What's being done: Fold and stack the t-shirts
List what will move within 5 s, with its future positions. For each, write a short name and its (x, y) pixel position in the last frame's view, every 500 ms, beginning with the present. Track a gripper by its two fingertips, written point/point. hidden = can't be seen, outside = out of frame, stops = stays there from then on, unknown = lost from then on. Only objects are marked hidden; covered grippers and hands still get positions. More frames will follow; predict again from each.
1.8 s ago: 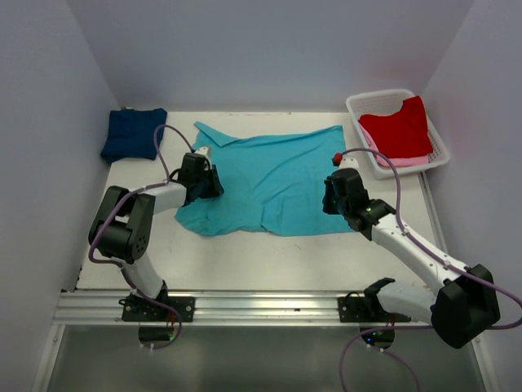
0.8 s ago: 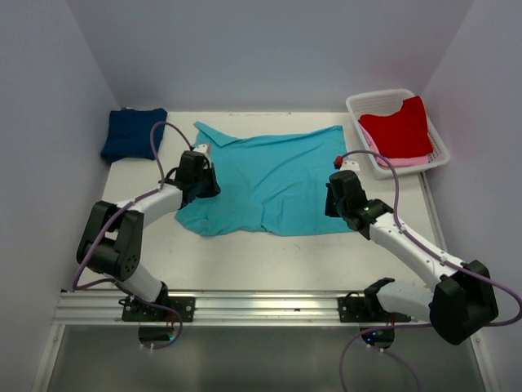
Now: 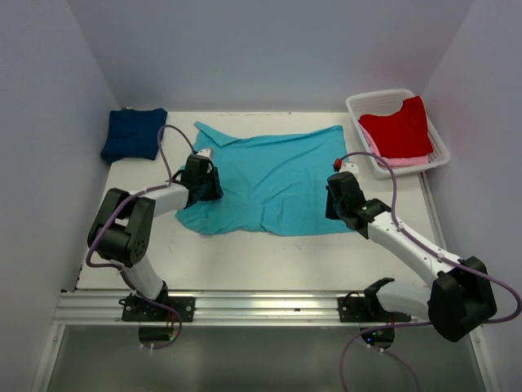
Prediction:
robot's left gripper: (216, 194)/(222, 193) (220, 193)/(221, 193) (220, 194)/(220, 194) (216, 203)/(216, 203) (206, 206)/(206, 206) (197, 213)/(197, 213) (191, 212)/(191, 212) stops
robot's right gripper: (331, 208)/(331, 208) (331, 208)/(331, 208) (338, 210)/(340, 210) (351, 219)/(361, 222) (358, 226)/(369, 232) (358, 230)/(369, 239) (358, 230)/(366, 238) (348, 234)/(354, 241) (350, 237)/(356, 244) (350, 238)/(358, 248) (353, 237)/(361, 246)

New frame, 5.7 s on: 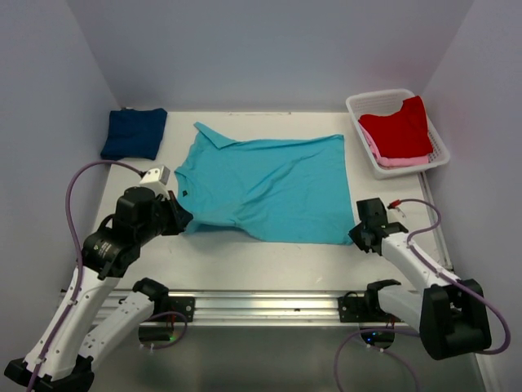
robot's left gripper: (192, 215)/(192, 215) (190, 217)/(190, 217) (193, 221)/(193, 221) (194, 200)/(194, 200) (206, 171)/(206, 171) (229, 161)/(229, 161) (243, 191)/(243, 191) (231, 212)/(231, 212) (224, 209)/(224, 209) (219, 185)/(219, 185) (207, 161)/(207, 161)
robot's right gripper: (353, 237)/(355, 239) (359, 233)/(359, 233) (365, 213)/(365, 213) (364, 208)/(364, 208) (359, 193)/(359, 193) (357, 193)/(357, 193) (356, 196)/(356, 196) (355, 196)/(355, 196) (355, 196)/(355, 196) (353, 195)/(353, 195) (353, 190)/(353, 190)

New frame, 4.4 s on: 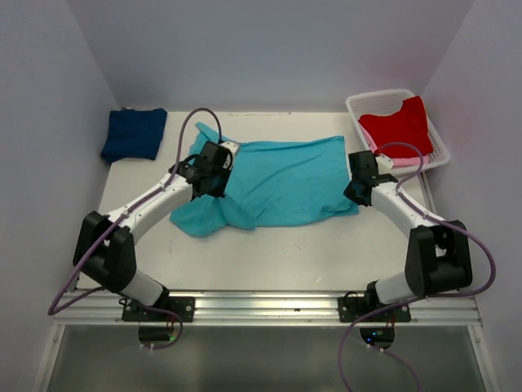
robot's left gripper: (219, 190)/(219, 190) (208, 165)/(208, 165) (209, 150)/(209, 150) (206, 153)/(206, 153) (201, 145)/(201, 145) (193, 141)/(193, 141) (190, 138)/(190, 138) (185, 141)/(185, 141) (183, 140)/(183, 140) (184, 142)/(184, 142) (171, 145)/(199, 146)
robot's right gripper: (354, 196)/(354, 196) (353, 190)/(353, 190) (354, 190)/(354, 190) (354, 192)/(354, 192) (357, 192)/(357, 192) (357, 189)/(357, 189) (356, 184)/(356, 184) (350, 184)/(350, 184) (350, 182)/(350, 182) (349, 179)/(349, 179) (336, 176)/(350, 184)

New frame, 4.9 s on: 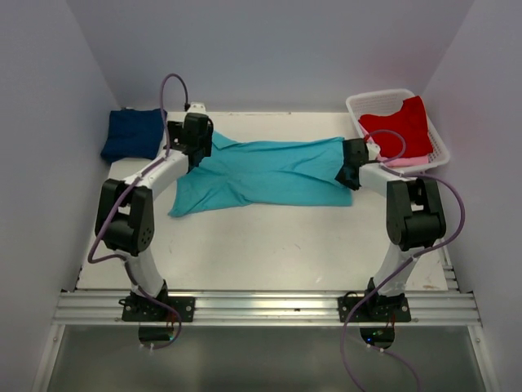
teal t-shirt: (262, 172) (262, 172) (262, 172) (262, 172) (263, 181) (262, 195) stops
robot's left gripper: (173, 145)/(198, 147) (183, 142)/(202, 140) (209, 185)/(209, 185) (204, 200)/(204, 200) (203, 208)/(203, 208) (194, 236)/(194, 236) (197, 218)/(197, 218) (216, 198)/(216, 198) (218, 200)/(218, 200) (216, 202)/(216, 202) (212, 202)/(212, 202)
robot's right gripper: (342, 180)/(349, 184) (341, 167)/(349, 172) (343, 186)/(343, 186) (342, 198)/(342, 198) (344, 208)/(344, 208) (349, 231)/(349, 231) (348, 210)/(348, 210) (344, 199)/(344, 199) (336, 215)/(336, 215) (338, 206)/(338, 206) (336, 198)/(336, 198)

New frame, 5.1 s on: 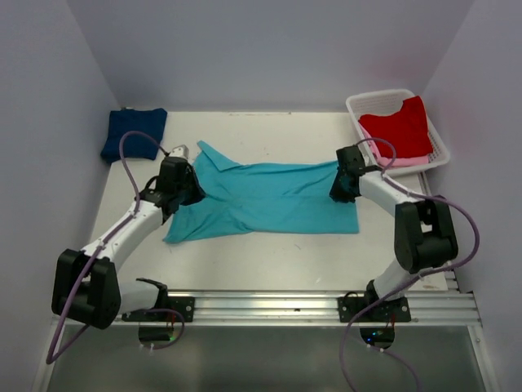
robot's left gripper: (204, 193)/(204, 193) (216, 178)/(216, 178) (221, 178)/(221, 178) (210, 174)/(210, 174) (205, 199)/(205, 199) (206, 198)/(206, 198) (206, 199)/(206, 199) (205, 191)/(209, 190) (197, 149)/(203, 145) stops
robot's right gripper: (335, 199)/(335, 199) (313, 202)/(313, 202) (304, 207)/(304, 207) (255, 180)/(255, 180) (233, 190)/(233, 190) (220, 182)/(225, 183) (236, 184)/(236, 184) (271, 164)/(272, 164) (298, 186)/(300, 186) (312, 195)/(315, 194) (317, 198)/(318, 198)

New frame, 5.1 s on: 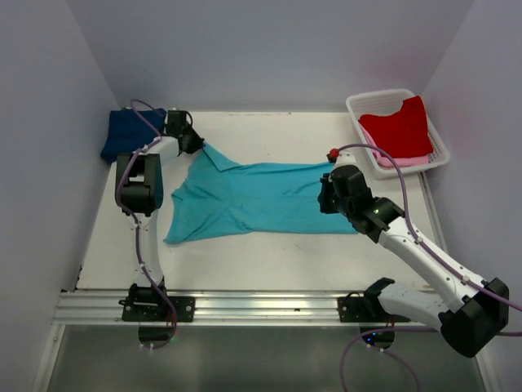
robot's left gripper: (203, 146)/(203, 145) (203, 146)/(203, 146) (198, 147)/(200, 145) (198, 145)/(198, 145) (199, 144)/(199, 144) (196, 124)/(196, 124) (194, 143)/(194, 143) (192, 155)/(192, 155) (190, 162)/(190, 162) (190, 165)/(190, 165) (191, 167)/(191, 167)
robot's right gripper: (319, 197)/(320, 197) (326, 198)/(326, 198) (324, 199)/(324, 199) (324, 199)/(324, 199) (332, 188)/(333, 188) (339, 182)/(339, 182) (335, 162)/(346, 166) (340, 159)/(350, 162) (344, 157)/(353, 161) (349, 157)/(350, 157) (346, 160)/(352, 163)

